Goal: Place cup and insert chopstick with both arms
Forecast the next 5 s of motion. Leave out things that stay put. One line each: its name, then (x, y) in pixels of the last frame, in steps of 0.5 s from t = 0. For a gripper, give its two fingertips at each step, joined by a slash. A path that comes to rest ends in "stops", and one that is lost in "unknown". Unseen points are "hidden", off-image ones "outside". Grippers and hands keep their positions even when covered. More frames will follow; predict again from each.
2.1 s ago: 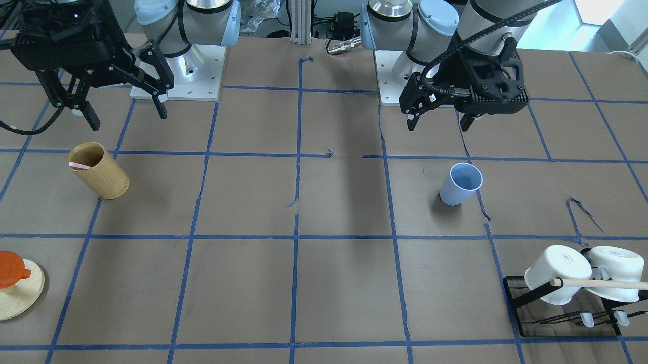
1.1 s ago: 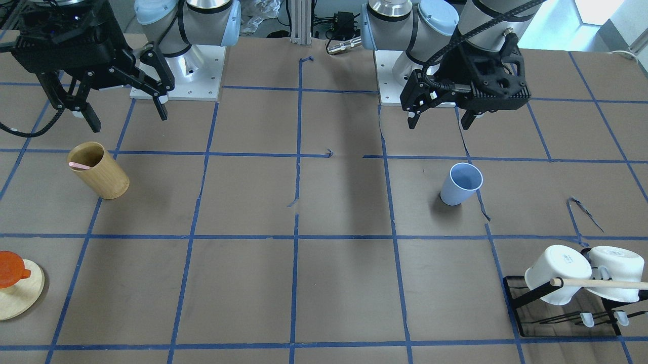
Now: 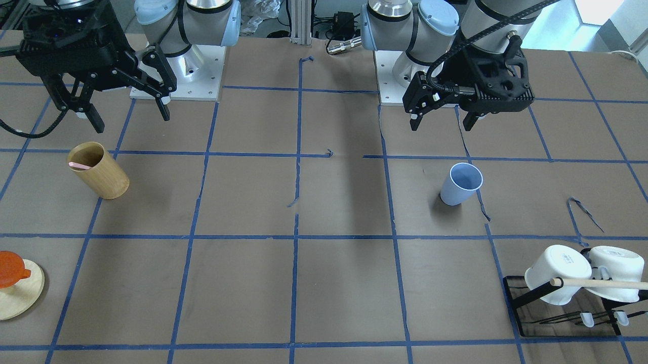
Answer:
light blue cup: (461, 184) (461, 184) (461, 184) (461, 184) (461, 184) (461, 184) (461, 184) (436, 188) (408, 192) (380, 196) (348, 201)
robot's left gripper: (463, 127)/(415, 128) (463, 128)/(414, 127) (461, 128)/(413, 127) (460, 128)/(412, 128) (465, 135)/(419, 135) (473, 167)/(435, 168) (461, 174)/(428, 174) (448, 181)/(439, 182) (446, 191)/(444, 191) (386, 197)/(384, 197) (304, 184)/(302, 184)
robot's right gripper: (165, 119)/(105, 130) (166, 119)/(107, 131) (167, 120)/(107, 131) (167, 120)/(107, 131) (166, 119)/(106, 130) (167, 117)/(108, 128) (173, 106)/(117, 117) (175, 102)/(120, 113) (171, 108)/(117, 119) (120, 126)/(69, 128) (103, 152)/(55, 155)

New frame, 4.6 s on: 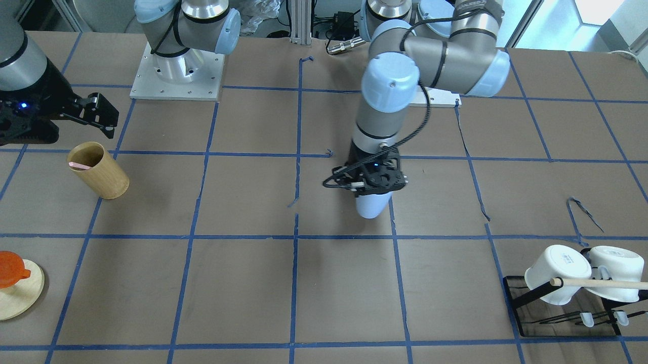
light blue cup: (375, 197) (342, 202) (308, 206) (292, 210) stops
pink chopstick: (92, 173) (92, 173) (92, 173) (92, 173) (92, 173) (92, 173) (92, 173) (92, 172) (84, 159) (51, 115) (156, 128)
robot's left gripper: (366, 196)/(365, 196) (297, 182)/(295, 182) (282, 189)/(280, 189) (278, 211)/(276, 211) (293, 220)/(271, 218) (334, 229)/(290, 229) (377, 172)/(328, 175) (423, 139)/(374, 139) (451, 137)/(401, 134) (457, 138)/(406, 135) (461, 136)/(410, 134)
robot's right gripper: (113, 132)/(62, 132) (102, 156)/(55, 160) (100, 164)/(55, 172) (101, 167)/(58, 182) (98, 164)/(56, 184) (92, 166)/(60, 181) (85, 170)/(73, 175) (81, 167)/(76, 169) (59, 152)/(54, 154) (38, 109)/(32, 111) (162, 110)/(156, 113)

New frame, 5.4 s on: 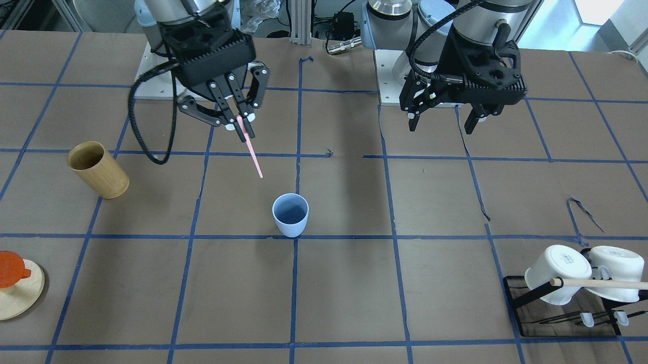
pink chopstick: (247, 140) (268, 161) (282, 179) (283, 193) (288, 206) (293, 220) stops
robot's right gripper: (265, 143)/(260, 145) (286, 162)/(281, 164) (284, 177)/(279, 179) (287, 194)/(282, 196) (290, 193)/(283, 197) (298, 182)/(267, 196) (225, 146)/(173, 158) (185, 120)/(130, 129) (172, 119)/(115, 127) stops

